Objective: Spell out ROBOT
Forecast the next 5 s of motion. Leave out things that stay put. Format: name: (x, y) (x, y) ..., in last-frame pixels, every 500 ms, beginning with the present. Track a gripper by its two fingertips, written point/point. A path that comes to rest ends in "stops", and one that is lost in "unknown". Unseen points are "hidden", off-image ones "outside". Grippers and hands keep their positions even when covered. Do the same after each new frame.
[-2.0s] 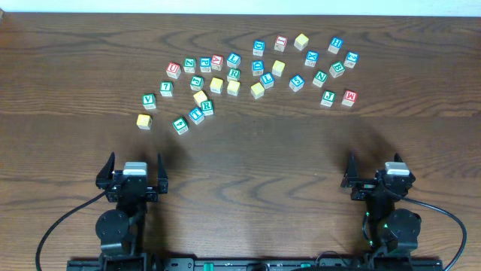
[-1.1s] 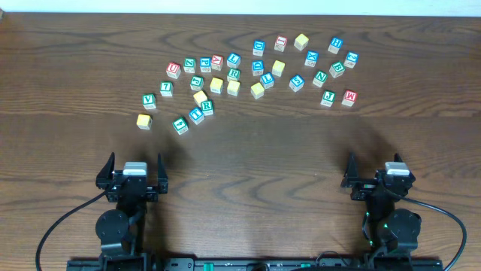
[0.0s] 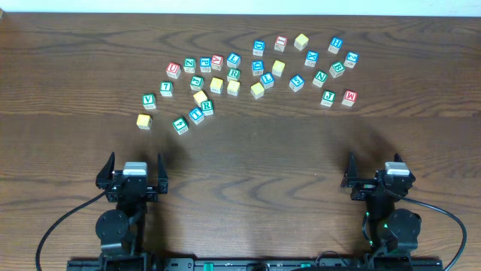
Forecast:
robot's left gripper: (114, 155)/(156, 156) (114, 155)/(156, 156) (116, 154)/(158, 154) (125, 104)/(166, 109) (148, 69)/(186, 71) (181, 81)/(216, 81) (197, 99)/(223, 96) (196, 97)/(218, 92) (194, 98)/(215, 92) (195, 103)/(215, 98) (199, 104)/(218, 99)

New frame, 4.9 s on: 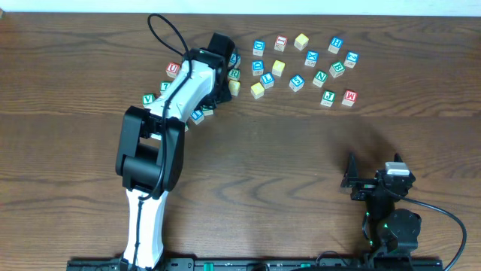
robot's left gripper: (198, 103)/(217, 98) (200, 111)/(217, 107) (202, 109)/(215, 106) (203, 108)/(213, 106) (201, 97)/(210, 95) (230, 115)/(239, 115) (244, 130)/(253, 131) (243, 117)/(252, 118) (243, 119)/(252, 120) (240, 119)/(249, 120) (239, 119)/(251, 120)

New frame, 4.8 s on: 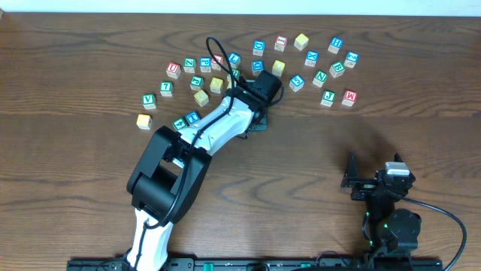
robot's left gripper: (240, 119)/(249, 120) (239, 119)/(251, 120) (238, 105)/(254, 107) (243, 78)/(262, 80) (228, 51)/(249, 53) (237, 74)/(256, 78) (244, 81)/(263, 75) (246, 89)/(264, 83) (246, 89)/(263, 84) (247, 90)/(262, 85) (249, 92)/(257, 90)

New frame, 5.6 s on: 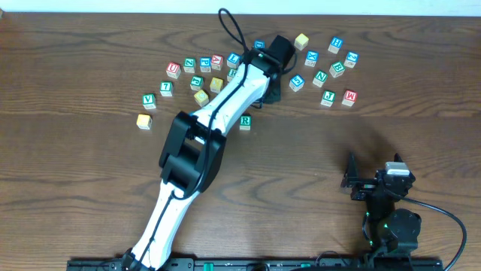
robot's left gripper: (253, 95)/(262, 96) (256, 113)/(265, 114) (258, 114)/(266, 115) (255, 114)/(264, 114) (252, 115)/(265, 115) (249, 106)/(261, 107) (242, 98)/(255, 98) (232, 115)/(233, 114) (236, 128)/(237, 128) (240, 125)/(242, 125) (239, 124)/(240, 124)

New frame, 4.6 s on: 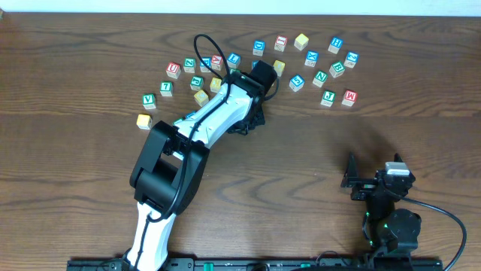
green R block: hidden hidden hidden (242, 116) (247, 116) (251, 116) stops
robot's left gripper: (240, 125)/(241, 125) (237, 123)/(238, 123) (232, 121)/(233, 121) (228, 113)/(229, 114) (237, 111)/(238, 112) (243, 109)/(244, 110) (241, 111)/(242, 111) (246, 90)/(247, 90) (262, 95)/(263, 96) (262, 94)/(263, 94) (267, 102)/(268, 102)

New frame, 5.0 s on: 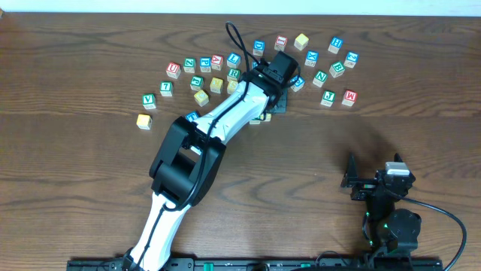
robot's left gripper: (267, 102)/(268, 102) (265, 104)/(266, 104) (265, 105)/(266, 105) (263, 105)/(266, 105) (267, 100)/(270, 100) (277, 112)/(280, 113) (278, 110)/(281, 111) (277, 111)/(280, 112) (277, 113)/(278, 114) stops

